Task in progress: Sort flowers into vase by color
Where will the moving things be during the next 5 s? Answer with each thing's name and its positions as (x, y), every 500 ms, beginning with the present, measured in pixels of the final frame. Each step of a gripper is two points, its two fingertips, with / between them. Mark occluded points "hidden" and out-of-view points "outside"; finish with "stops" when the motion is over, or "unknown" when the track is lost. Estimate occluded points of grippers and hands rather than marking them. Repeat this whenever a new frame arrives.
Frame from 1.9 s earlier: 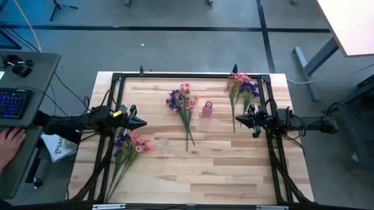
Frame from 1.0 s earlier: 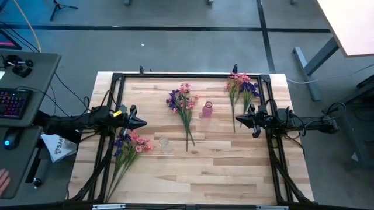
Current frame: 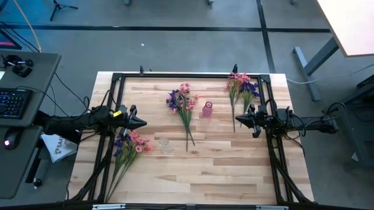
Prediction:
pink flower bunch: (236, 94) (236, 94) (236, 94) (236, 94) (236, 94) (236, 94) (236, 94) (231, 91) (225, 86) (219, 65) (223, 62)
robot's right gripper: (235, 118)/(235, 118) (235, 118)/(235, 118) (235, 118)/(235, 118) (236, 117)/(236, 117) (248, 93)/(248, 93) (238, 101)/(239, 100) (230, 107)/(239, 106) (231, 107)/(238, 105) (229, 103)/(230, 103) (215, 81)/(215, 81) (212, 82)/(212, 82)

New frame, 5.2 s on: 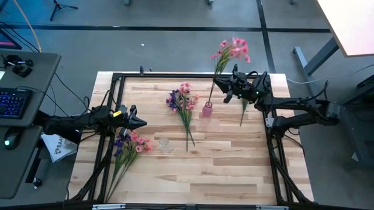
pink flower bunch: (226, 63) (223, 64) (222, 64) (222, 65) (222, 65) (220, 69) (219, 73) (217, 77) (214, 85) (212, 89) (203, 85)
robot's right gripper: (213, 79)/(213, 79) (212, 81)/(212, 81) (212, 82)/(212, 82) (212, 82)/(212, 82) (213, 80)/(213, 80) (210, 86)/(210, 86) (209, 92)/(211, 87) (209, 98)/(211, 92) (213, 106)/(215, 99) (233, 115)/(235, 107) (235, 139)/(236, 134)

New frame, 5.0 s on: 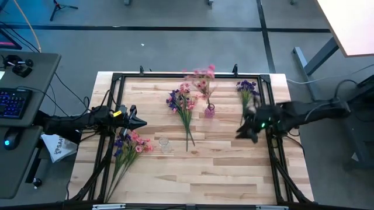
pink flower bunch: (203, 85) (196, 93) (196, 91) stops
pink flower bunch: (186, 111) (186, 111) (186, 111) (186, 111) (186, 111) (186, 111) (176, 114) (160, 110) (160, 99) (196, 86) (247, 71)
purple flower bunch: (180, 112) (180, 112) (180, 112) (180, 112) (180, 112) (180, 112) (173, 116) (167, 118) stops
robot's right gripper: (235, 139)/(236, 134) (215, 157)/(216, 152) (183, 141)/(190, 139) (182, 132)/(190, 132) (181, 132)/(188, 131) (182, 132)/(189, 131) (185, 132)/(185, 132) (176, 130)/(176, 130) (173, 125)/(173, 125) (210, 124)/(210, 124) (226, 99)/(226, 99)

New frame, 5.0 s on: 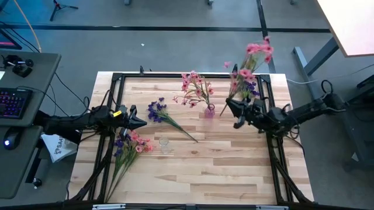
pink flower bunch: (195, 90) (195, 90) (195, 90) (195, 90) (195, 91) (189, 93) (174, 92) (165, 91) stops
pink flower bunch: (247, 71) (234, 65) (225, 65) (217, 66) (212, 68) (198, 75) (177, 81) (164, 85) stops
pink glass vase: (210, 111) (210, 111) (210, 111) (210, 111) (210, 112) (209, 111) (203, 105) (200, 101) stops
robot's left gripper: (147, 124)/(147, 124) (147, 124)/(147, 124) (147, 124)/(147, 124) (147, 124)/(147, 124) (147, 124)/(147, 124) (147, 124)/(147, 124) (147, 124)/(147, 124) (147, 123)/(147, 123) (126, 84)/(126, 84) (153, 89)/(153, 89) (171, 88)/(173, 90)
robot's right gripper: (226, 99)/(226, 99) (220, 89)/(220, 89) (214, 91)/(214, 91) (211, 93)/(211, 93) (210, 95)/(211, 94) (208, 102)/(212, 97) (213, 104)/(217, 99) (211, 108)/(214, 104) (211, 98)/(213, 95) (199, 80)/(202, 78) (197, 90)/(199, 86)

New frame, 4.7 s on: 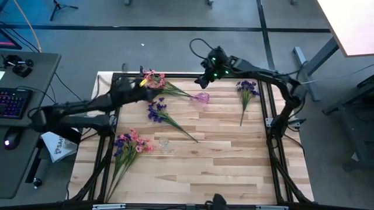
robot's left gripper: (164, 89)/(164, 90) (175, 86)/(177, 92) (172, 88)/(173, 94) (167, 93)/(169, 98) (161, 86)/(163, 92) (153, 78)/(156, 84) (158, 85)/(161, 91) (164, 90)/(165, 96) (173, 90)/(173, 91) (183, 96)/(183, 96) (181, 98)/(181, 98)
robot's right gripper: (195, 82)/(198, 80) (197, 93)/(200, 88) (192, 98)/(195, 92) (193, 102)/(195, 95) (191, 99)/(193, 94) (194, 99)/(195, 97) (196, 100)/(197, 98) (195, 101)/(196, 99) stops

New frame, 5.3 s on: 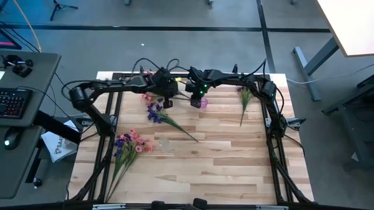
pink flower bunch: (166, 93) (164, 94) (169, 85) (173, 76) (183, 49) (220, 29) (205, 29) (184, 31) (189, 36) (209, 40) (197, 63)
pink flower bunch: (165, 86) (167, 89) (171, 80) (175, 72) (183, 41) (215, 22) (219, 24) (206, 26) (201, 30) (214, 34) (203, 57)
pink glass vase: (200, 101) (201, 104) (202, 106) (202, 108) (203, 90) (206, 76) (205, 70) (205, 68) (208, 73) (214, 81) (215, 95)
robot's left gripper: (177, 93)/(177, 93) (168, 88)/(168, 88) (170, 84)/(170, 84) (169, 79)/(169, 79) (156, 69)/(156, 69) (163, 70)/(163, 70) (166, 73)/(166, 73) (166, 75)/(166, 75) (166, 71)/(166, 71) (171, 71)/(171, 71) (186, 80)/(186, 80)
robot's right gripper: (191, 101)/(192, 100) (192, 104)/(193, 102) (198, 107)/(199, 105) (195, 102)/(196, 101) (201, 83)/(202, 81) (211, 67)/(211, 64) (202, 68)/(203, 65) (203, 63)/(204, 61) (202, 64)/(203, 62) (211, 72)/(212, 70) (213, 93)/(213, 90)

